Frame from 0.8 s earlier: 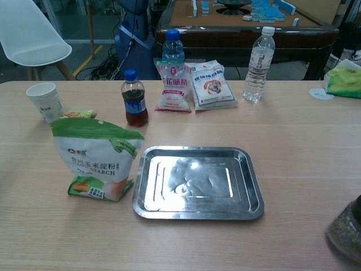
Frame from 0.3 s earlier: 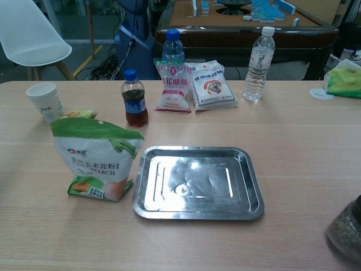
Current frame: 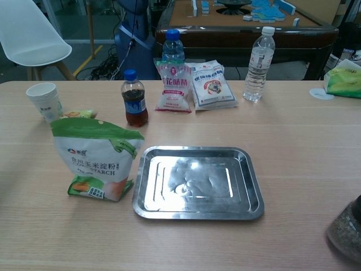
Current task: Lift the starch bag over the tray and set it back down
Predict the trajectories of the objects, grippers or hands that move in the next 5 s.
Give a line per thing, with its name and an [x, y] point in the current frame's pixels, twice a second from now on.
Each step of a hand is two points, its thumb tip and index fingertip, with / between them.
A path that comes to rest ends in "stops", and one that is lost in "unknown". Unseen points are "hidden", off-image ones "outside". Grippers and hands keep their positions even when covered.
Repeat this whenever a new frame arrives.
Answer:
green and white starch bag: [97, 158] [97, 158] [97, 158] [97, 158] [97, 158] [94, 157] [94, 150] [106, 156] [114, 161] [119, 158] [109, 168]
five-fingered robot hand: outside [31, 172]/[54, 115] [63, 179]/[83, 129] [87, 183]/[103, 140] [96, 180]/[107, 146] [96, 175]/[104, 149] [95, 166]/[103, 143] [105, 166]/[116, 147] [113, 166]/[124, 150] [115, 159]/[123, 147] [106, 165]/[114, 156]

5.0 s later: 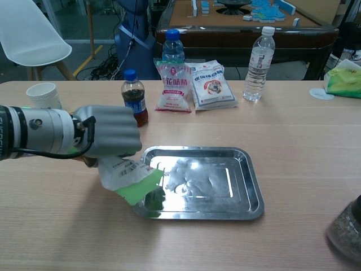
green and white starch bag: [109, 168] [106, 160] [105, 150] [113, 147] [118, 148] [111, 152] [105, 154] [101, 154] [95, 154] stops
five-fingered robot hand: [106, 165]/[114, 156] [106, 162]/[115, 148] [106, 157]/[114, 140] [114, 156]/[118, 139] [121, 158]/[121, 142] [117, 165]/[116, 147] [109, 171]/[110, 148] [96, 173]/[104, 138] [74, 172]/[90, 122] [36, 169]/[55, 116] outside

